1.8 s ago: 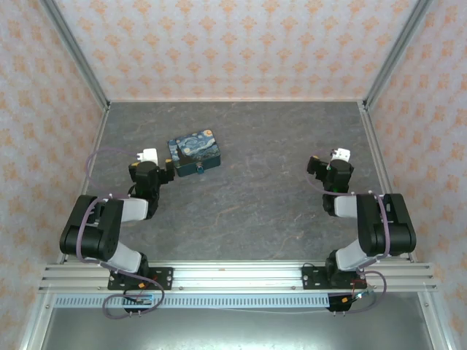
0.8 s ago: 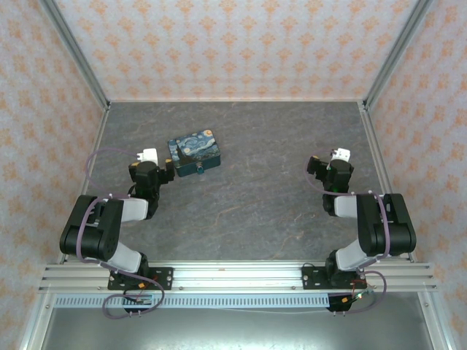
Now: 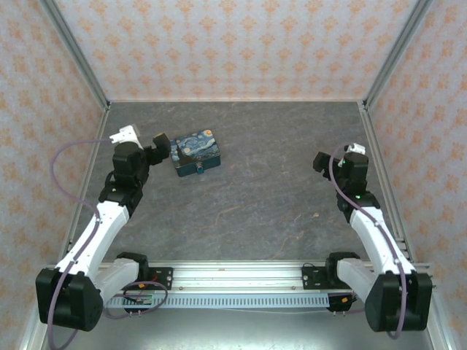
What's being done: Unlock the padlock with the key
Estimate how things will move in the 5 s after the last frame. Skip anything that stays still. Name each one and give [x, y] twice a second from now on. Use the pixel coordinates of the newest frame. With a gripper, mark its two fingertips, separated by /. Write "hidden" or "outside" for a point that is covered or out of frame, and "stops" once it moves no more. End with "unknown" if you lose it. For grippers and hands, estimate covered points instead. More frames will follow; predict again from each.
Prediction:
small silver key: [316, 214] [316, 214] hidden hidden hidden hidden hidden hidden [263, 143] [252, 147] [246, 154]
robot's left gripper: [137, 145]/[162, 136] [184, 168]/[207, 163] [187, 168]/[210, 163] [189, 168]/[211, 163] [190, 169]/[212, 164] [190, 169]/[213, 164] [206, 169]/[224, 164] [223, 164]/[234, 153] [228, 148]/[239, 147] [238, 151]/[250, 172] [247, 157]/[253, 170]
robot's right gripper: [322, 156]/[344, 165] [314, 199]/[325, 205] [317, 212]/[325, 217] [314, 213]/[321, 217] [315, 216]/[318, 217] [316, 214]/[316, 214] [297, 187]/[297, 188] [283, 177]/[284, 177] [266, 152]/[266, 153] [256, 147]/[256, 147] [247, 156]/[247, 157]

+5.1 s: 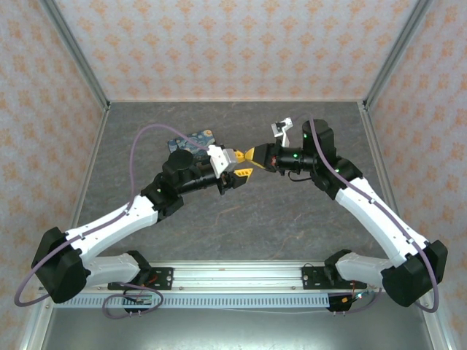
small silver key: [245, 155] [245, 155] [244, 160] hidden hidden hidden hidden hidden [250, 168] [249, 149] [244, 151]
robot's left gripper: [247, 158]/[253, 169] [246, 158]/[248, 162] [245, 160]/[245, 160] [238, 169]/[238, 169] [238, 183]/[238, 183] [239, 183]/[239, 183] [239, 184]/[239, 184] [234, 177]/[236, 190] [206, 157]/[225, 172] [218, 151]/[225, 147] [229, 149]/[232, 143]
robot's right gripper: [247, 156]/[247, 157] [247, 156]/[247, 156] [248, 159]/[250, 161] [266, 172]/[273, 165] [253, 190]/[255, 180] [247, 188]/[248, 180] [243, 184]/[243, 182] [246, 185]/[246, 185] [251, 169]/[251, 169] [252, 152]/[252, 152] [246, 155]/[246, 155]

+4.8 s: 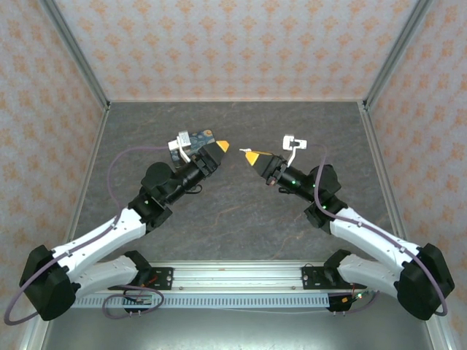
small silver key: [245, 150] [242, 151] [238, 152] [233, 156] [236, 164] [240, 170] [240, 171] [240, 171] [241, 171] [247, 177] [248, 182]
robot's left gripper: [224, 149]/[227, 143] [233, 151]/[236, 146] [234, 149]/[235, 147] [229, 152]/[229, 152] [235, 160]/[235, 160] [238, 164]/[238, 164] [238, 165]/[238, 165] [238, 165]/[238, 165] [199, 146]/[217, 146] [149, 158]/[170, 144] [167, 150]/[186, 139]
robot's right gripper: [248, 154]/[248, 153] [245, 155]/[245, 155] [241, 156]/[241, 156] [243, 164]/[246, 162] [247, 173]/[250, 169] [240, 175]/[242, 172] [241, 175]/[242, 174] [241, 175]/[242, 175] [245, 176]/[245, 176] [251, 183]/[251, 183] [251, 185]/[251, 185]

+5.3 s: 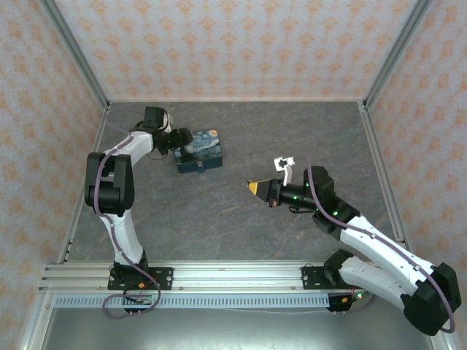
blue Starry Night tin box: [198, 151] [221, 158] [224, 160] [226, 161] stops
small teal padlock: [201, 168] [217, 176] [219, 177] [220, 178] stops
small silver key: [248, 182] [252, 184] [250, 184] [249, 184] [247, 183] [239, 176] [231, 156] stops
robot's left gripper: [174, 147]/[190, 139] [202, 144]/[215, 144] [211, 146]/[226, 147] [181, 126]/[202, 127] [187, 176]/[205, 178] [193, 189]/[208, 191] [198, 190]/[213, 192] [204, 186]/[219, 189] [206, 186]/[220, 191] [206, 184]/[220, 189] [207, 182]/[221, 186]
robot's right gripper: [251, 186]/[251, 186] [255, 189]/[255, 189] [257, 191]/[258, 191] [258, 191]/[258, 191] [252, 188]/[252, 188] [243, 178]/[243, 178] [232, 159]/[232, 159] [234, 162]/[234, 163] stops

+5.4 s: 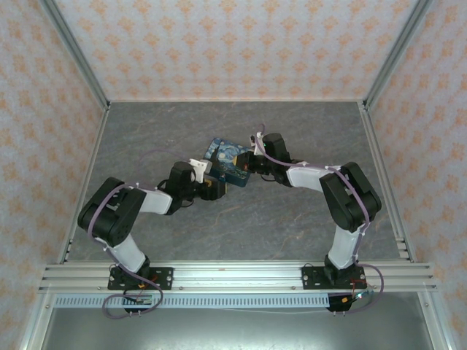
small teal padlock: [223, 179] hidden hidden hidden hidden hidden [231, 177] [233, 178] stops
small silver key: [232, 158] [232, 158] [232, 158] [233, 158] [233, 158] [238, 158] [245, 171] [250, 187] [247, 187] [244, 187] [241, 187]
robot's left gripper: [212, 183]/[226, 186] [217, 178]/[229, 181] [222, 178]/[230, 180] [224, 178]/[230, 179] [224, 176]/[230, 177] [227, 178]/[231, 178] [229, 178]/[232, 177] [232, 184]/[235, 183] stops
robot's right gripper: [235, 161]/[235, 162] [235, 162]/[235, 162] [235, 161]/[235, 162] [236, 161]/[236, 161] [236, 161]/[236, 161] [238, 163]/[238, 163] [253, 172]/[253, 172] [254, 192]/[254, 192] [249, 191]/[250, 191] [247, 190]/[247, 190] [245, 191]/[245, 191]

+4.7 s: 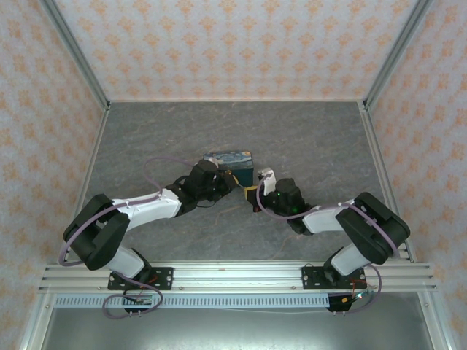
small teal padlock: [234, 179] [234, 179] [234, 179] [234, 180] [234, 180] [234, 180] [235, 180] [236, 182] [238, 186] [236, 190] [236, 191]
robot's left gripper: [233, 184]/[236, 182] [233, 184]/[236, 182] [234, 184]/[236, 183] [234, 184]/[236, 183] [234, 185]/[236, 184] [235, 186]/[237, 184] [234, 185]/[237, 184] [237, 186]/[239, 184] [238, 189]/[242, 186] [226, 192]/[236, 185] [228, 192]/[235, 185]

